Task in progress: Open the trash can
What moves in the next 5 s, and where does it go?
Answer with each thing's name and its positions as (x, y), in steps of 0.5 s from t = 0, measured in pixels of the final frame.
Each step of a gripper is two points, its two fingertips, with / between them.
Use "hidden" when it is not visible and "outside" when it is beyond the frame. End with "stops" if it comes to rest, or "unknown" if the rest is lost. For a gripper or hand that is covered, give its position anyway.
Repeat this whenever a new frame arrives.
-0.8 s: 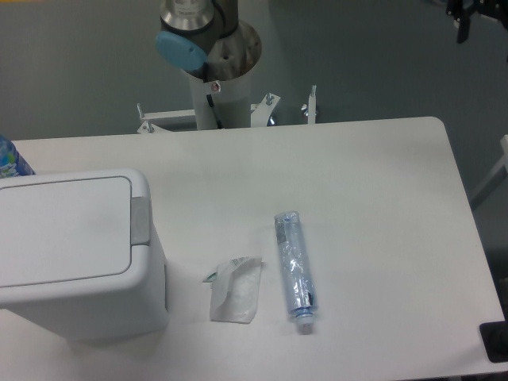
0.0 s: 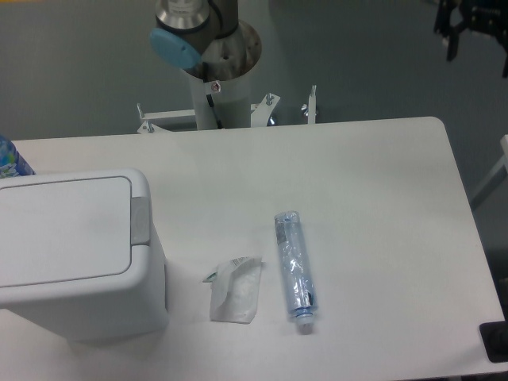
white trash can lid: (63, 231) (63, 231) (63, 231) (63, 231) (63, 231) (63, 231) (63, 231) (63, 231) (63, 231) (63, 231) (31, 228)
gripper: outside/(458, 55) (493, 107)/(432, 99) (424, 151)/(363, 153) (327, 191)/(274, 193) (263, 231)/(203, 226) (216, 233)/(156, 226) (201, 234)/(142, 225) stops

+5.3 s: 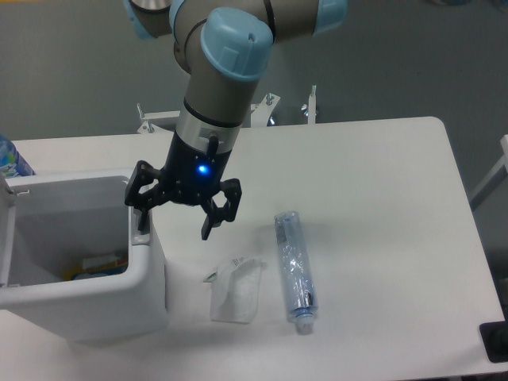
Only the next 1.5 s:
gripper: (201, 235)/(143, 227) (217, 233)/(151, 223) (327, 211)/(258, 204) (409, 170)/(342, 165)

